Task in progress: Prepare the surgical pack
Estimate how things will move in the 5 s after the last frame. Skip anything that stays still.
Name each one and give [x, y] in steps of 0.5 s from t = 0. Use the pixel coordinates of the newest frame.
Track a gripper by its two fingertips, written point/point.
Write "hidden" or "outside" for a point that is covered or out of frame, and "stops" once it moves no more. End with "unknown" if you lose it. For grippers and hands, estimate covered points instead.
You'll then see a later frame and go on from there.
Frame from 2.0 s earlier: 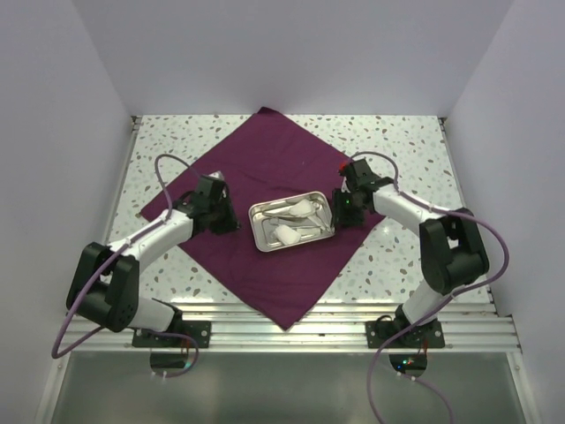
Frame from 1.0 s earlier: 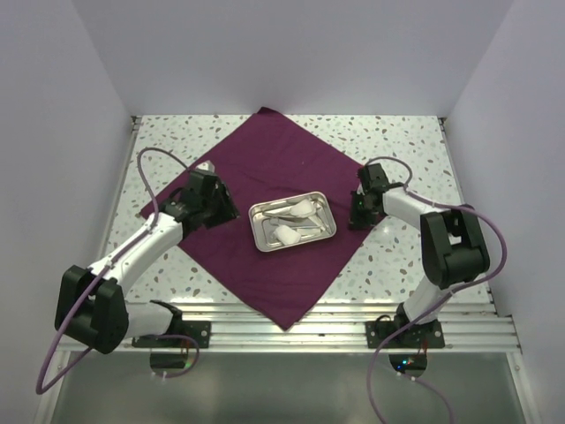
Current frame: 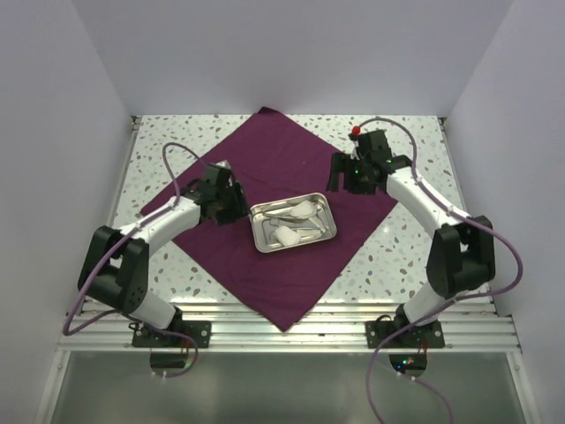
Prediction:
steel instrument tray: [292, 222] [292, 222] [286, 216] [280, 213] [276, 212] stops
robot's left gripper: [236, 219]/[251, 214] [248, 226]/[257, 223] [248, 215]/[248, 215] [241, 212]/[241, 212] [237, 213]/[240, 212] [224, 207]/[237, 203] [229, 227]/[240, 223] [232, 231]/[243, 228] [232, 231]/[243, 228] [232, 232]/[243, 229] [227, 230]/[238, 227]
robot's right gripper: [327, 190]/[351, 192] [321, 212]/[331, 213] [318, 208]/[319, 208] [312, 205]/[313, 205] [306, 207]/[313, 207] [318, 201]/[346, 199] [328, 291]/[348, 294] [310, 303]/[328, 310] [301, 303]/[316, 313] [296, 307]/[304, 313] [277, 282]/[277, 282]

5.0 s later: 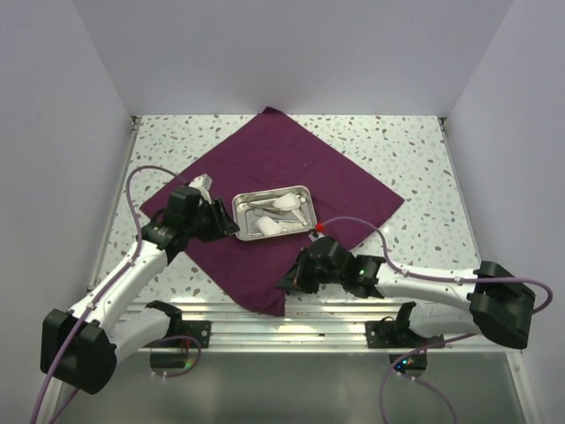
purple cloth: [272, 209] [271, 200] [269, 192] [269, 188] stops
robot's left gripper: [227, 231]/[238, 228] [226, 220]/[238, 217] [222, 214]/[234, 210] [222, 214]/[234, 210] [223, 214]/[235, 210] [223, 214]/[235, 211] [224, 218]/[236, 215] [238, 198]/[247, 196] [251, 201]/[251, 201] [255, 196]/[255, 196] [240, 172]/[240, 172]
robot's right gripper: [278, 286]/[278, 286] [287, 241]/[287, 241] [284, 202]/[284, 202] [274, 188]/[274, 188] [276, 181]/[276, 182] [273, 183]/[277, 185] [265, 163]/[275, 171] [283, 160]/[295, 166] [311, 174]/[326, 180] [338, 180]/[352, 187] [341, 184]/[355, 191]

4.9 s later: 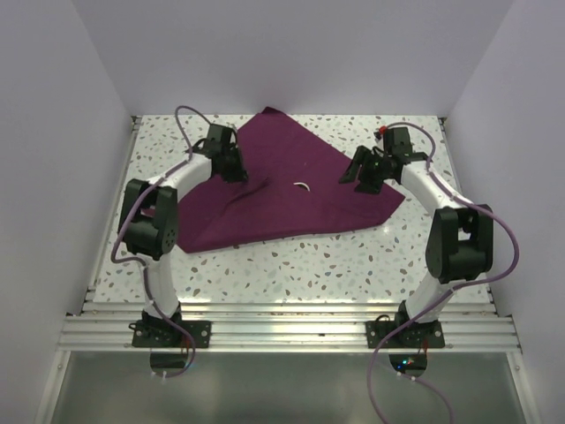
robot's left gripper: [247, 178]/[247, 178] [229, 174]/[232, 173] [264, 193]/[264, 193] [262, 166]/[262, 166] [234, 154]/[246, 151] [244, 168]/[255, 167] [241, 172]/[256, 168] [233, 162]/[248, 158] [241, 178]/[257, 174] [256, 181]/[261, 179] [260, 171]/[260, 171]
robot's right gripper: [341, 182]/[355, 189] [343, 185]/[358, 193] [341, 185]/[355, 192] [340, 186]/[356, 193] [322, 182]/[343, 187] [319, 182]/[339, 186] stops

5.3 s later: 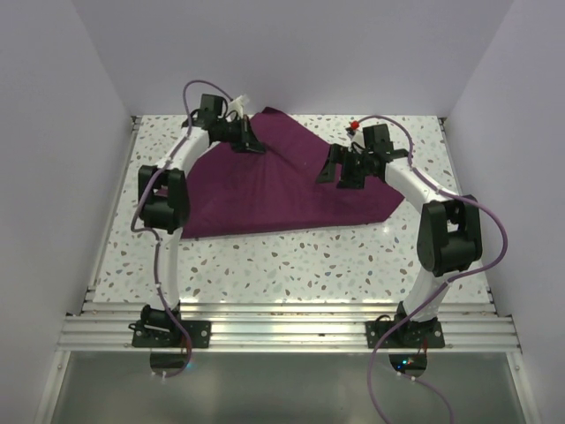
purple cloth: [270, 182] [270, 182] [270, 182] [270, 182] [270, 182] [270, 182] [269, 182] [265, 182] [254, 182] [248, 182] [247, 182]
robot's left gripper: [265, 151]/[265, 151] [262, 162]/[264, 161] [241, 156]/[259, 149] [162, 158]/[183, 143] [168, 185]/[188, 169] [174, 206]/[194, 192] [167, 214]/[188, 200] [161, 211]/[182, 196] [160, 212]/[180, 197] [157, 213]/[178, 197] [154, 216]/[177, 198]
robot's right gripper: [317, 181]/[337, 186] [318, 180]/[338, 186] [323, 179]/[347, 185] [378, 184]/[400, 198] [388, 190]/[408, 201] [391, 192]/[404, 198] [392, 193]/[393, 193] [357, 179]/[357, 179] [306, 158]/[306, 158] [265, 172]/[265, 172] [248, 182]/[248, 182]

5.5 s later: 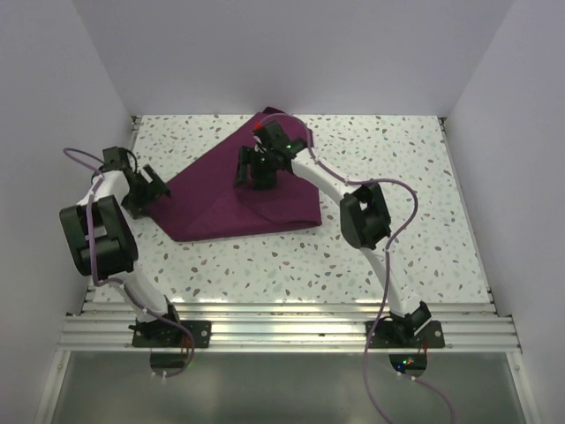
purple cloth: [245, 182] [246, 182] [247, 182] [248, 182] [255, 179] [264, 177] [274, 175] [280, 175] stops
robot's left gripper: [149, 214]/[169, 197] [134, 212]/[149, 199] [141, 204]/[151, 195] [151, 198]/[151, 198] [203, 158]/[203, 158] [261, 148]/[261, 148] [295, 152]/[295, 152] [310, 168]/[310, 168] [311, 175]/[327, 167] [238, 129]/[255, 120] [224, 152]/[240, 145]
robot's right gripper: [235, 185]/[253, 188] [266, 163]/[288, 167] [274, 170]/[295, 174] [278, 177]/[299, 181] [308, 180]/[329, 185] [317, 186]/[338, 192] [309, 199]/[327, 207] [324, 190]/[341, 201] [330, 190]/[347, 200] [309, 158]/[329, 166] [307, 154]/[326, 160]

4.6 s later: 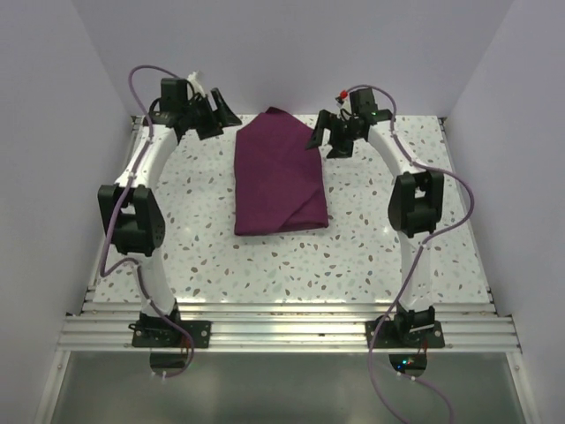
purple cloth: [280, 175] [280, 175] [280, 175] [280, 175] [280, 175] [280, 177] [280, 181] [280, 185] [281, 196] [282, 208] [284, 219]
robot's left gripper: [225, 132]/[242, 123] [225, 152]/[240, 145] [232, 147]/[245, 139] [237, 140]/[245, 134] [241, 138]/[243, 135] [243, 140]/[243, 140] [241, 129]/[241, 129] [240, 140]/[240, 140] [242, 167]/[242, 167] [242, 180]/[242, 180] [241, 207]/[241, 207]
robot's right gripper: [307, 149]/[327, 157] [307, 151]/[325, 156] [304, 143]/[319, 149] [303, 139]/[314, 144] [303, 137]/[309, 140] [305, 141]/[306, 141] [304, 129]/[305, 130] [310, 139]/[311, 140] [313, 158]/[313, 158] [318, 182]/[319, 182] [322, 204]/[322, 204]

